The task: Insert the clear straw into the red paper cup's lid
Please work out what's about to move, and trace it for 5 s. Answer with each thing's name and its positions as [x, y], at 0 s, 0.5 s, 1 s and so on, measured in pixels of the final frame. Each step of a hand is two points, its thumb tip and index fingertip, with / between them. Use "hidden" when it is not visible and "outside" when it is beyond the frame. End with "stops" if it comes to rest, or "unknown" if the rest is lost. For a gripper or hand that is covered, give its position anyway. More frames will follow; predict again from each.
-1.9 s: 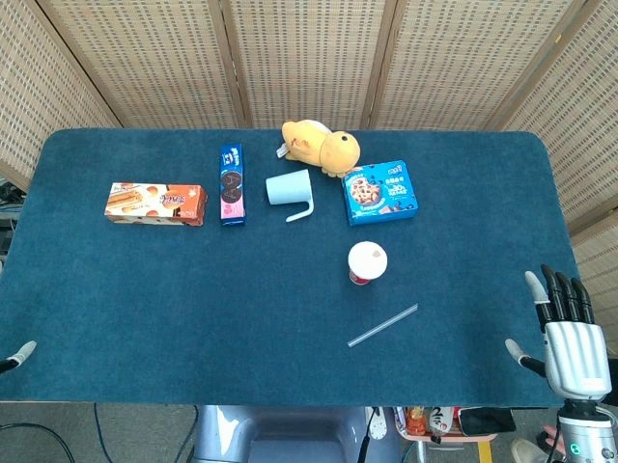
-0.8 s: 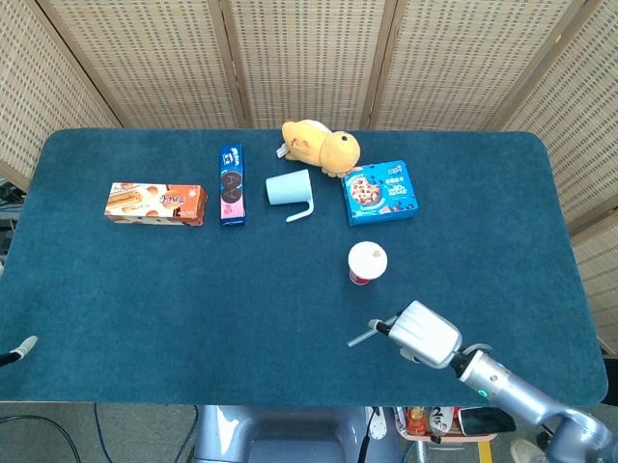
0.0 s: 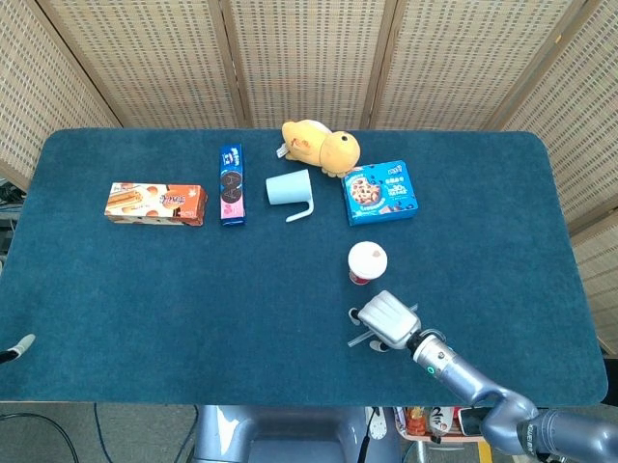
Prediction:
clear straw: [382, 325] [382, 325] [382, 325] [383, 325] [383, 328] [379, 330] [376, 328] [386, 316] [400, 268] [372, 223] [355, 222]
right robot hand: [372, 343]/[354, 322] [369, 342]/[358, 328] [368, 342]/[358, 331] [372, 339]/[365, 331] [370, 339]/[365, 333] [366, 341]/[361, 336] [363, 341]/[359, 336] [373, 325]/[370, 318] [387, 269]/[388, 259] [365, 217]/[369, 205] [348, 215]/[352, 205]

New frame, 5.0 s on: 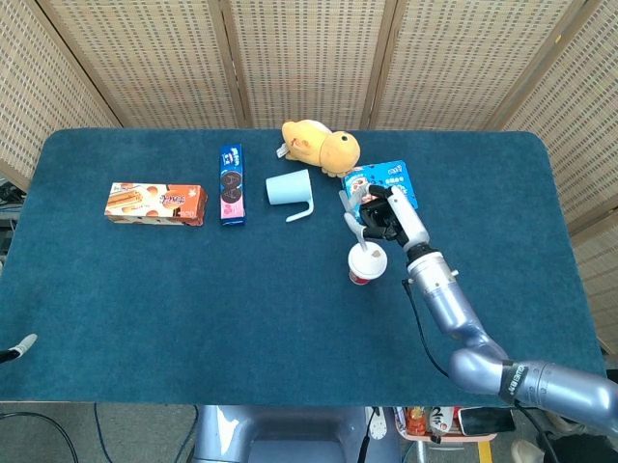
clear straw: [354, 222] [361, 225] [360, 228] [360, 231] [360, 232] [359, 235] [361, 241] stops
red paper cup with white lid: [366, 263] [366, 263] [366, 263] [366, 263] [366, 263] [366, 263] [367, 264] [371, 265] [372, 266] [365, 264] [345, 260]
right robot hand: [347, 215]/[351, 205] [354, 218]/[357, 208] [353, 221]/[355, 213] [351, 225]/[353, 216] [350, 225]/[353, 216] [349, 229]/[352, 221] [352, 234]/[354, 227] [356, 242]/[358, 234] [357, 242]/[359, 234] [359, 241]/[362, 234] [366, 241]/[367, 234]

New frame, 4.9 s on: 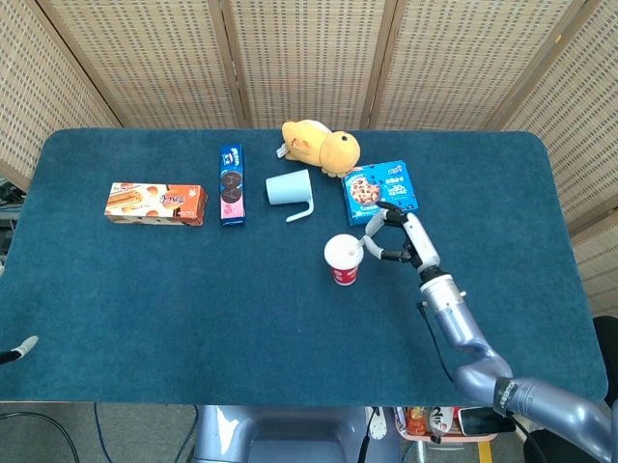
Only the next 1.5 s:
clear straw: [361, 243] [363, 250] [364, 257] [363, 266]
red paper cup with white lid: [344, 259] [348, 263] [351, 266] [353, 267]
right robot hand: [365, 239]/[368, 232] [367, 246]/[365, 237] [368, 254]/[363, 237] [366, 264]/[363, 226]

